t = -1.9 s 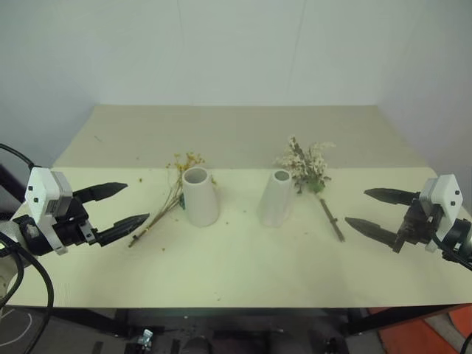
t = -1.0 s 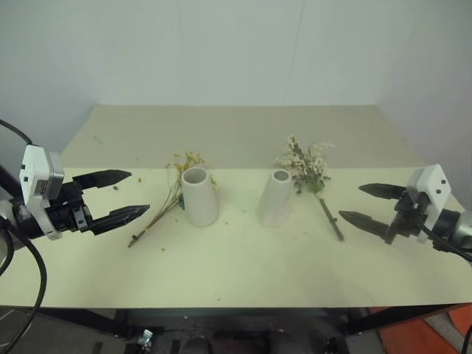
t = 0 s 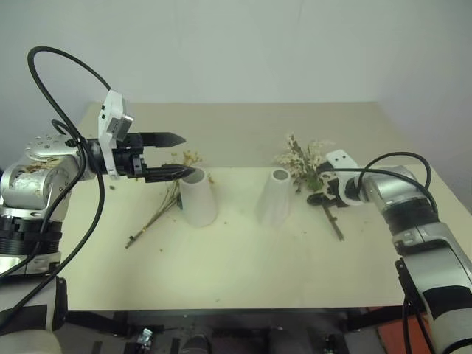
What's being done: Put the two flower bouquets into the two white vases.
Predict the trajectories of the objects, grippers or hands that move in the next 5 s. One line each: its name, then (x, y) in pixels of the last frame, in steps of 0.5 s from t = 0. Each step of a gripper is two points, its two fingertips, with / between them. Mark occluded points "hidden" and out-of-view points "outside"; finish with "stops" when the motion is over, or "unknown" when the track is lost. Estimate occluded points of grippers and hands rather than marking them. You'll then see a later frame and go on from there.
white and pink flower bouquet: (310, 178) (316, 154) (331, 79) (314, 38) (308, 48) (316, 46) (322, 42) (317, 47) (309, 56) (301, 61) (295, 68)
left gripper: (186, 140)/(195, 170) (188, 140)/(196, 171) (190, 142)/(195, 174) (190, 146)/(194, 178) stops
right gripper: (317, 170)/(307, 200) (323, 152)/(317, 178) (323, 103)/(317, 113) (292, 95)/(286, 97) (285, 105)/(279, 108) (291, 104)/(286, 106) (296, 99)/(289, 101) (292, 106)/(286, 107) (287, 117)/(280, 119) (282, 125)/(276, 127) (279, 135)/(272, 137)

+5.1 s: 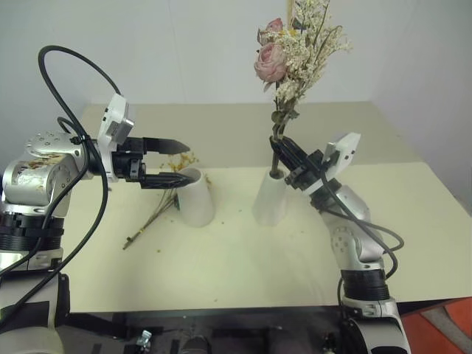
white and pink flower bouquet: (294, 69) (290, 79) (284, 99) (278, 115) (276, 122) (279, 122) stops
yellow flower bouquet: (170, 192) (170, 192) (170, 192) (170, 192) (170, 192) (173, 192) (168, 165) (163, 100) (162, 33) (185, 66) (190, 77)
left gripper: (190, 149)/(194, 180) (190, 149)/(194, 180) (186, 151)/(191, 181) (169, 158)/(177, 187) (147, 180)/(159, 203) (148, 203)/(158, 217) (146, 199)/(150, 203) (152, 147)/(156, 150) (176, 89)/(179, 92) (192, 132)/(196, 135) (195, 143)/(199, 146)
right gripper: (278, 136)/(271, 139) (278, 146)/(271, 150) (284, 156)/(270, 161) (306, 167)/(288, 186) (304, 179)/(292, 209) (290, 182)/(284, 217) (285, 185)/(281, 222) (287, 184)/(280, 221) (285, 182)/(277, 218) stops

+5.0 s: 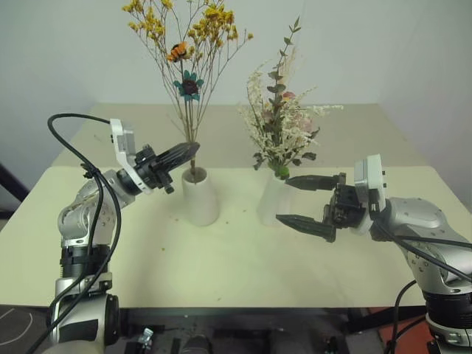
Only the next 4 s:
yellow flower bouquet: (190, 77) (188, 74) (187, 70) (194, 87) (200, 111) (184, 138) (194, 140) stops
left gripper: (195, 143)/(199, 146) (194, 139)/(198, 142) (192, 136)/(197, 139) (199, 146)/(203, 148) (198, 160)/(206, 164) (190, 166)/(206, 184) (184, 158)/(201, 180) (162, 168)/(176, 194) (140, 187)/(152, 215)
right gripper: (285, 181)/(276, 216) (284, 182)/(275, 217) (284, 183)/(274, 218) (283, 185)/(274, 220) (284, 185)/(274, 219) (284, 184)/(274, 219) (281, 186)/(271, 220) (292, 186)/(281, 219) (308, 185)/(296, 216)

